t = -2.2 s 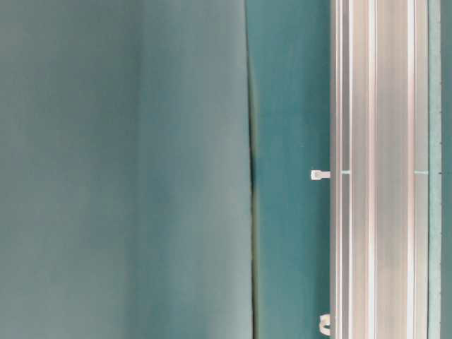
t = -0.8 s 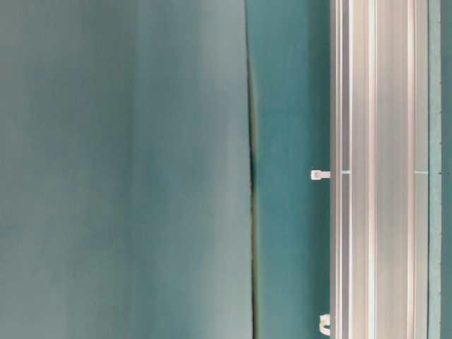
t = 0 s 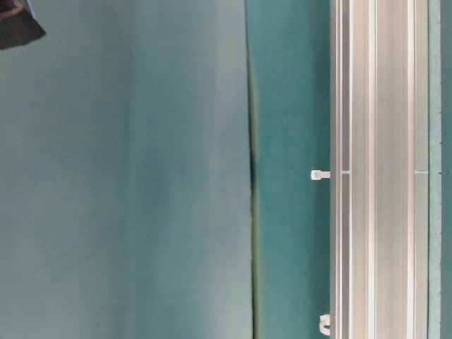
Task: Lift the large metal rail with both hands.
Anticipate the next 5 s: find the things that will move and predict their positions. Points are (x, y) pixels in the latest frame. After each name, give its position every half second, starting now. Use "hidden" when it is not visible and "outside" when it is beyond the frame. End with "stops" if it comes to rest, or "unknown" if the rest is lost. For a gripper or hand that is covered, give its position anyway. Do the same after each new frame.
large aluminium rail: (379, 170) (379, 170) (379, 170) (379, 170) (379, 170) (379, 170) (274, 168) (169, 165) (69, 141) (1, 106) hidden

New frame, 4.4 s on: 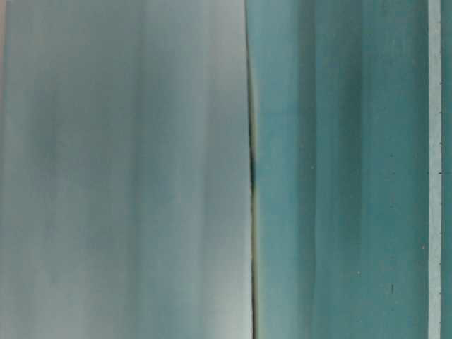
large aluminium rail: (1, 106) hidden hidden (125, 168) (192, 169) (305, 170) (358, 173) (371, 172) (378, 173) stops

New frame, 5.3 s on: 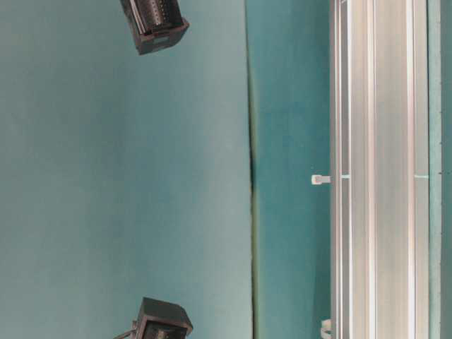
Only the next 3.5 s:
large aluminium rail: (379, 173) (379, 173) (379, 173) (379, 173) (379, 173) (379, 173) (378, 169) (376, 162)

